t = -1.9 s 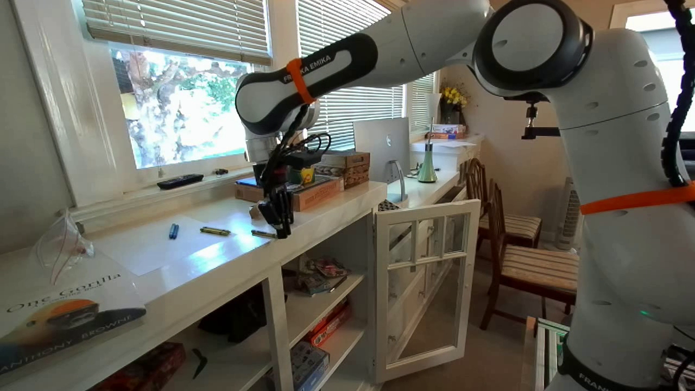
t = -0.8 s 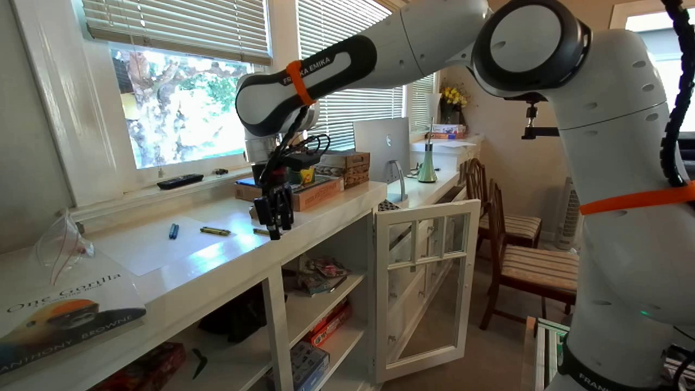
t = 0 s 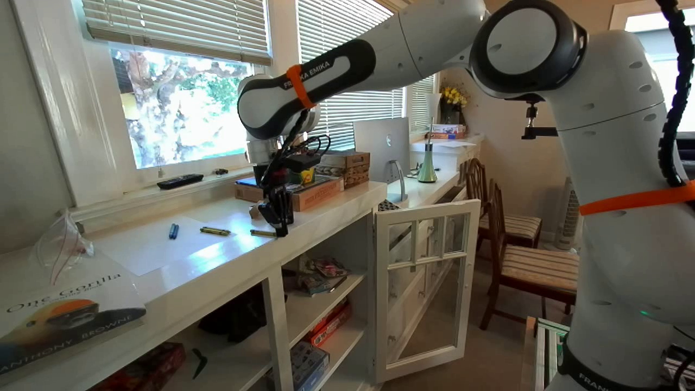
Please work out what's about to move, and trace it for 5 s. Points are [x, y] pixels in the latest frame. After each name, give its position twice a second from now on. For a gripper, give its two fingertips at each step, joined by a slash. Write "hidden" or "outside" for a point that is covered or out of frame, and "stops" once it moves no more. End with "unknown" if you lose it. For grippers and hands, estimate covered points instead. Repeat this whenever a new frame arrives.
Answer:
green crayon: [265, 234] [267, 225] [285, 202] [296, 188] [307, 175] [317, 162] [320, 153] [317, 150] [315, 146] [314, 143] [312, 141]
gripper: [285, 235]/[283, 236] [289, 227]/[287, 228] [304, 200]/[303, 201] [312, 186]/[312, 186] [320, 172]/[320, 173] [331, 158]/[332, 159] [331, 144]/[332, 145] [327, 142]/[329, 143] [329, 139]/[331, 140] [326, 132]/[327, 133] [320, 128]/[321, 129]

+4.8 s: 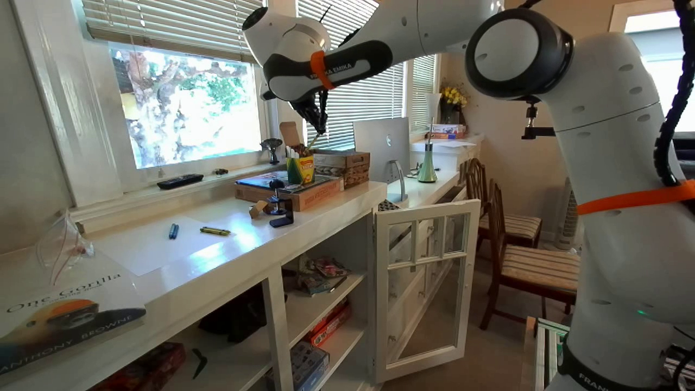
green crayon: [313, 141] [311, 141] [309, 140] [307, 141] [305, 142] [304, 143] [301, 144] [298, 144] [293, 147] stops
gripper: [321, 130]/[323, 131] [317, 125]/[319, 127] [315, 127]/[317, 128] [313, 129]/[314, 130] [310, 132]/[312, 133] [310, 133]/[312, 134] [307, 132]/[309, 133] [301, 131]/[303, 132] [296, 135]/[298, 136] stops

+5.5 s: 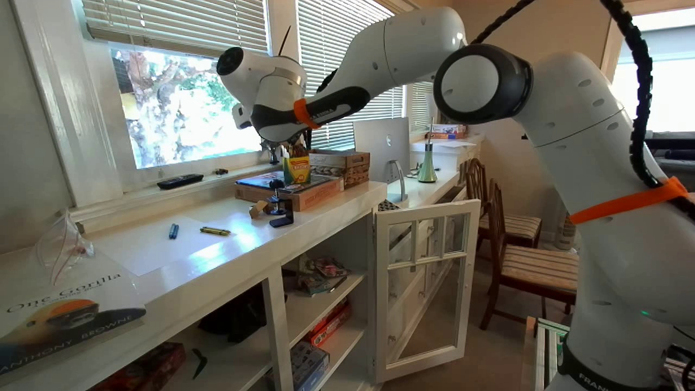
gripper: [292, 141]/[294, 141] [291, 143]/[294, 144] [291, 145]/[293, 145] [291, 147]/[293, 148] [291, 149]/[293, 149] [287, 147]/[297, 151] [278, 138]/[300, 147] [289, 142]/[308, 149] [296, 140]/[307, 148] [282, 138]/[280, 150] [278, 138]/[268, 150]

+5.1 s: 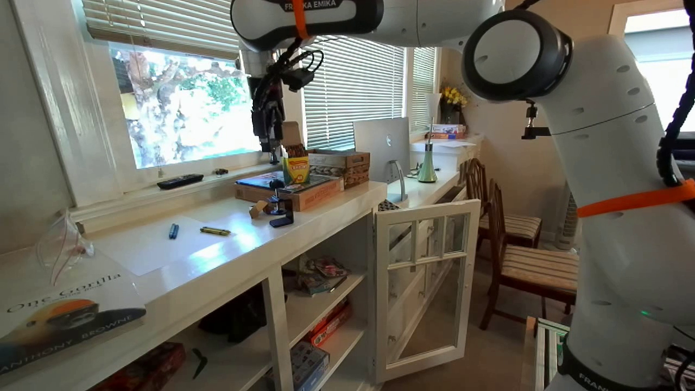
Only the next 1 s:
gripper: [280, 140]/[269, 151] [289, 142]/[273, 152] [299, 140]/[280, 150]

